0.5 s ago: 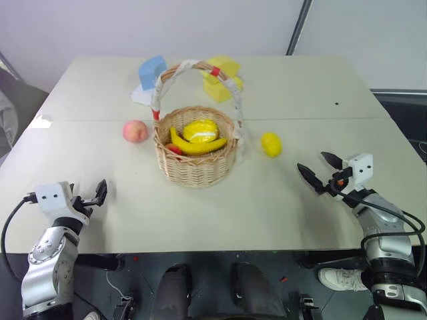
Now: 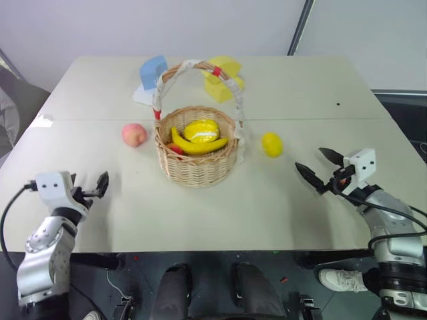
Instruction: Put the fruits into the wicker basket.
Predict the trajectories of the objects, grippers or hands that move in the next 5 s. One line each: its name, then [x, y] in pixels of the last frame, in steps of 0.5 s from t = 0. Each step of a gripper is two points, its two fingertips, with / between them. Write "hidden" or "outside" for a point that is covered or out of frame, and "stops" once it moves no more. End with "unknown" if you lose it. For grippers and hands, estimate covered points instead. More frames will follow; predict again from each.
pink peach: [135, 132] [135, 132] [135, 132] [114, 131] [171, 127] [212, 144] [216, 149] [216, 149] hidden [216, 149] [216, 149]
yellow lemon: [272, 145] [272, 145] [272, 145] [272, 145] [272, 145] [272, 145] [274, 143] [268, 153] [195, 130] [193, 147] [193, 147]
left gripper: [75, 174]/[107, 171] [97, 154]/[124, 153] [120, 134]/[142, 134] [104, 122]/[125, 125] [165, 114]/[183, 124] [185, 122]/[203, 139] [183, 131]/[202, 154] [159, 136]/[179, 157] [150, 135]/[171, 157] [157, 137]/[177, 159] [169, 134]/[188, 157]
right gripper: [295, 162]/[318, 148] [264, 168]/[282, 144] [233, 175]/[247, 140] [229, 171]/[243, 132] [236, 165]/[250, 129] [264, 145]/[281, 134] [266, 144]/[283, 135] [261, 161]/[272, 145] [187, 140]/[204, 122] [202, 165]/[218, 133] [222, 127]/[241, 119]

